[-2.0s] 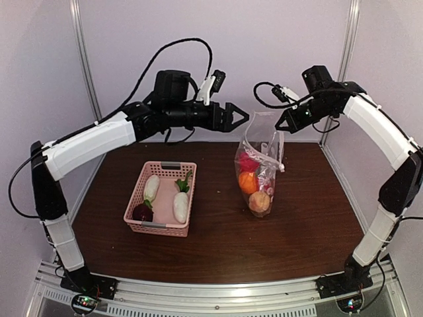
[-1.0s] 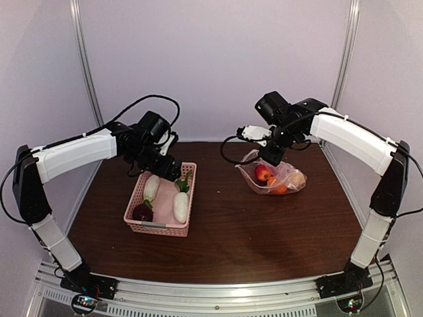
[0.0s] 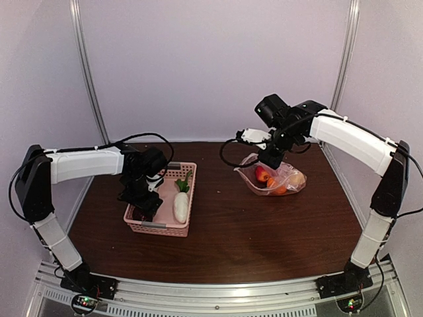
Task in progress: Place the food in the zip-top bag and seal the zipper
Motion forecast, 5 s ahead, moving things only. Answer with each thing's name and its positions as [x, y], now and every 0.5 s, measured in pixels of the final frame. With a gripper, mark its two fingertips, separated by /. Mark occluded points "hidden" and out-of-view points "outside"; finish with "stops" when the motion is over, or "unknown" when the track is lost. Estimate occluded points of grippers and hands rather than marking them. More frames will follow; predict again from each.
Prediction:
clear zip-top bag: [271, 176] [271, 176] [271, 176] [271, 176] [271, 176] [271, 176] [270, 173] [262, 166] [258, 167] stops
dark purple round vegetable: [142, 213] [143, 213] [145, 214] [145, 214] [148, 209] [153, 195] [202, 165] [235, 156] [251, 158] [251, 157] [247, 154]
orange fruit: [277, 186] [277, 186] [277, 186] [277, 186] [277, 186] [277, 186] [275, 184] [265, 183] [259, 184] stops
red apple: [263, 174] [263, 174] [263, 174] [263, 174] [263, 174] [263, 174] [262, 172] [253, 171] [246, 172] [255, 175] [267, 179]
pale peach-colored round fruit: [296, 180] [296, 180] [296, 180] [296, 180] [296, 180] [296, 180] [294, 180] [283, 181] [278, 182] [276, 188] [273, 195]
robot's left gripper: [135, 204]/[154, 215] [138, 207]/[153, 216] [143, 191]/[158, 198] [135, 200]/[154, 210] [140, 207]/[155, 216] [147, 183]/[163, 190] [195, 157]/[208, 158] [225, 150]/[234, 146] [242, 156]/[251, 151] [238, 153]/[248, 145] [239, 146]/[252, 134]
robot's right gripper: [263, 161]/[263, 161] [263, 160]/[263, 160] [263, 160]/[263, 160] [263, 160]/[263, 160] [264, 161]/[264, 161] [264, 160]/[264, 160] [264, 156]/[264, 156] [259, 135]/[259, 135] [255, 139]/[255, 139] [256, 136]/[256, 136] [252, 136]/[252, 136]

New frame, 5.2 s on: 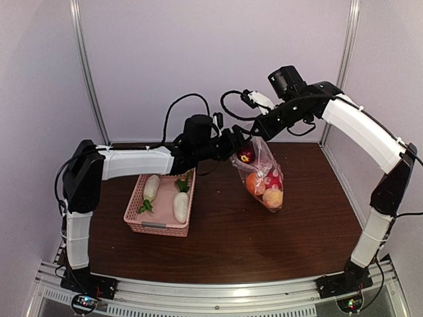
clear zip-top bag: [260, 169] [259, 168] [264, 165] [268, 163] [265, 168] [265, 168] [265, 168] [265, 168] [266, 166] [269, 162] [268, 160]
dark purple round vegetable: [246, 153] [253, 162] [256, 172] [256, 173] [255, 176] [255, 177] [255, 177] [255, 177] [256, 175] [256, 173] hidden
white radish with green leaves: [150, 192] [150, 192] [150, 192] [150, 192] [150, 192] [150, 192] [151, 192] [161, 176] [199, 163] [249, 171] [264, 165]
orange fruit: [256, 184] [256, 186] [263, 183] [271, 178] [271, 178] [271, 178] [271, 178] [271, 178] [272, 177] [272, 177] [269, 179]
red apple: [272, 180] [272, 182] [270, 173] [264, 165] [258, 168] [257, 169] [257, 169] [257, 169] [260, 167] [264, 164] hidden
pale peach-colored round fruit: [272, 197] [273, 200] [279, 187] [284, 172] [285, 171] [285, 172] [285, 172] [285, 171] [285, 171] [285, 172] [283, 178]
robot's left gripper: [238, 146]/[252, 135] [237, 132]/[252, 122] [199, 124]/[221, 121] [152, 177]/[173, 181] [147, 184]/[164, 191] [144, 182]/[158, 187] [148, 184]/[159, 188] [150, 173]/[160, 176] [197, 140]/[205, 139] [250, 172]/[256, 169] [263, 158]/[268, 151]
robot's right gripper: [253, 133]/[253, 133] [264, 135]/[264, 135] [282, 117]/[282, 117] [264, 149]/[264, 149] [263, 152]/[263, 152] [263, 154]/[263, 154] [263, 154]/[263, 154] [263, 154]/[263, 154] [263, 146]/[263, 146] [266, 138]/[266, 138] [268, 134]/[268, 134]

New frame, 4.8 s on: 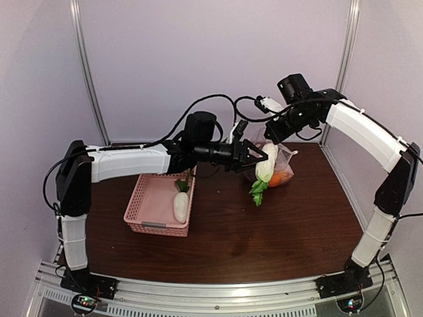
clear zip-top bag: [269, 160] [266, 160] [268, 165] [266, 164] [263, 160] [269, 154] [267, 166] [266, 167] [263, 168] [263, 167] [259, 158]
dark purple round vegetable: hidden [252, 170] hidden hidden [252, 164] [259, 162] [257, 177] [256, 178] [254, 177] [254, 176] [252, 166]
white radish with green leaves: [265, 170] [261, 158] [258, 155] [256, 152] [261, 147] [264, 149] [258, 168] [254, 170] [249, 171] [250, 168] [246, 156]
orange fruit: [272, 178] [264, 182] [263, 180] [260, 180] [258, 180] [269, 173] [272, 184] [269, 184] [267, 185] [265, 184] [255, 177]
red apple: hidden [272, 168] [282, 174] [278, 176] [274, 177] [278, 167] [268, 170] [264, 170] [261, 169] [262, 168] [271, 170]
pale peach-colored round fruit: [284, 174] [281, 184] [280, 191] [275, 193] [272, 194] [285, 180] [288, 180] [287, 181] [285, 182] [284, 183] [271, 186]
robot's left gripper: [261, 163]/[267, 158] [255, 155]/[260, 146] [252, 147]/[257, 139] [244, 147]/[253, 138] [241, 122]/[256, 110] [214, 133]/[231, 129] [236, 168]/[245, 165] [243, 162]/[252, 156] [243, 162]/[246, 160] [237, 164]/[245, 160] [237, 160]/[243, 157]
robot's right gripper: [266, 137]/[266, 137] [271, 132]/[271, 132] [259, 142]/[259, 142] [254, 140]/[254, 140] [274, 128]/[274, 128] [279, 124]/[279, 124] [264, 140]/[264, 140] [258, 140]/[258, 140] [255, 142]/[255, 142] [256, 140]/[256, 140] [258, 121]/[258, 121]

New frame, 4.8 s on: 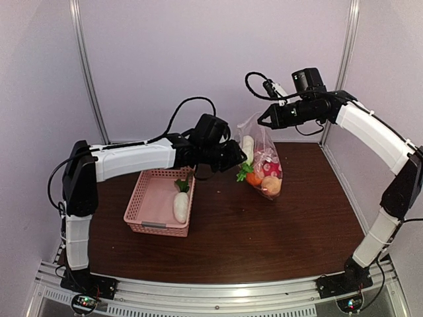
clear zip-top bag: [260, 158] [258, 160] [252, 159] [254, 162] [266, 160] [275, 161] [273, 166] [271, 170] stops
dark purple round vegetable: [252, 166] [250, 166] [242, 166] [243, 168] [257, 170] [267, 174] [266, 180] [265, 184] stops
white radish with green leaves: [247, 156] [244, 155] [246, 150] [258, 167] [271, 165] [280, 164] [277, 168] [276, 171] stops
orange fruit: [255, 176] [255, 178] [250, 180] [252, 182] [266, 180] [278, 180] [278, 184] stops
red apple: [271, 170] [272, 171] [267, 175] [269, 178] [272, 170] [272, 164] [267, 169] [263, 172] stops
pale peach-colored round fruit: [271, 186] [272, 187] [266, 190] [268, 193] [282, 185] [293, 179] stops
robot's left gripper: [236, 162]/[246, 157] [235, 160]/[235, 160] [235, 143]/[239, 142] [230, 147]/[230, 147] [255, 137]/[256, 137] [212, 164]/[227, 163] [174, 193]/[191, 192] [178, 198]/[190, 197] [176, 178]/[183, 178] [171, 147]/[187, 145] [171, 189]/[188, 191]
robot's right gripper: [259, 123]/[259, 123] [258, 129]/[258, 129] [258, 132]/[258, 132] [258, 134]/[258, 134] [284, 107]/[284, 107] [276, 132]/[276, 132] [267, 142]/[267, 142] [265, 144]/[265, 144] [263, 146]/[263, 146] [265, 143]/[265, 143] [266, 144]/[266, 144]

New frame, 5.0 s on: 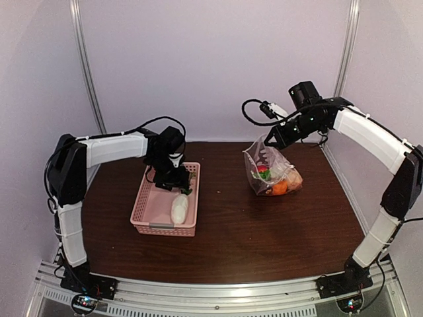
clear zip-top bag: [271, 170] [270, 170] [272, 169] [272, 168] [271, 166] [267, 164] [263, 166] [262, 166] [264, 167] [266, 169] [262, 148]
dark purple round vegetable: [265, 184] [265, 184] [266, 183] [266, 183] [259, 181] hidden [247, 176] [249, 174] [249, 176] [251, 176] [247, 153]
white radish with green leaves: [276, 171] [275, 172] [276, 172] [276, 172] [274, 173] [274, 174] [271, 177] [272, 176] [273, 178] [275, 179] [265, 160]
white radish with green leaves: [180, 203] [177, 198] [202, 145] [236, 133] [253, 138] [256, 143] [256, 145] [253, 147] [253, 149] [255, 150] [259, 128]
orange fruit: [279, 186] [278, 187] [279, 186] [278, 187] [270, 188] [261, 183] [257, 187] [259, 186] [260, 189] [262, 189] [252, 172]
pale peach-colored round fruit: [293, 180] [293, 180] [293, 180] [292, 182] [286, 187] [278, 192] [275, 197] [276, 197] [278, 199] [280, 200] [266, 184]
robot's left gripper: [171, 189]/[188, 191] [174, 197]/[185, 199] [186, 127]/[197, 127] [233, 131]/[244, 133] [250, 126]/[262, 128] [250, 139]/[265, 140] [241, 128]/[269, 135] [227, 126]/[249, 125] [233, 155]/[244, 153] [243, 159]/[246, 158] [249, 130]/[249, 130]
robot's right gripper: [266, 144]/[266, 144] [266, 145]/[266, 145] [268, 142]/[268, 142] [268, 139]/[268, 139] [269, 134]/[269, 134] [271, 130]/[271, 130] [274, 128]/[274, 128] [273, 131]/[273, 131] [273, 132]/[273, 132] [272, 134]/[272, 134] [288, 108]/[288, 108]

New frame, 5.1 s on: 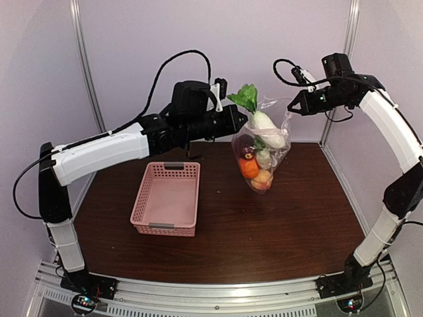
clear zip-top bag: [261, 142] [254, 153] [250, 168] [250, 169] [244, 177] [244, 180] [245, 182] [246, 184] [245, 183] stops
dark purple round vegetable: [245, 147] [235, 157] [231, 170] [237, 172] [231, 181] [229, 184] [229, 187] [231, 199] stops
white radish with green leaves: [262, 155] [250, 166] [247, 181] [250, 185] [236, 190] [236, 196] [237, 200] [245, 201] stops
white radish with green leaves: [260, 121] [261, 141] [259, 157] [249, 158] [243, 173] [243, 178] [244, 181] [251, 179] [251, 178] stops
orange fruit: [249, 167] [235, 179] [232, 193] [235, 190] [233, 203] [233, 207] [234, 210] [241, 213] stops
red apple: hidden hidden [219, 176] hidden hidden [225, 180] [224, 182] [215, 200] stops
pale peach-colored round fruit: [262, 180] [247, 192] [244, 207] [251, 202] [254, 207] stops
robot's left gripper: [246, 120]/[246, 120] [247, 150]/[247, 150] [256, 144]/[256, 144] [222, 141]/[237, 142] [216, 133]/[231, 140] [201, 143]/[210, 167] [224, 154]/[228, 167] [232, 162]/[232, 163] [230, 160]/[230, 161] [228, 161]/[228, 162] [226, 162]/[226, 163]
robot's right gripper: [289, 109]/[289, 109] [278, 131]/[278, 131] [270, 132]/[270, 132] [264, 135]/[264, 135] [253, 145]/[253, 145] [251, 150]/[251, 150] [250, 154]/[250, 154] [273, 152]/[274, 147] [288, 184]/[289, 174] [278, 176]/[278, 170] [278, 173]/[278, 173]

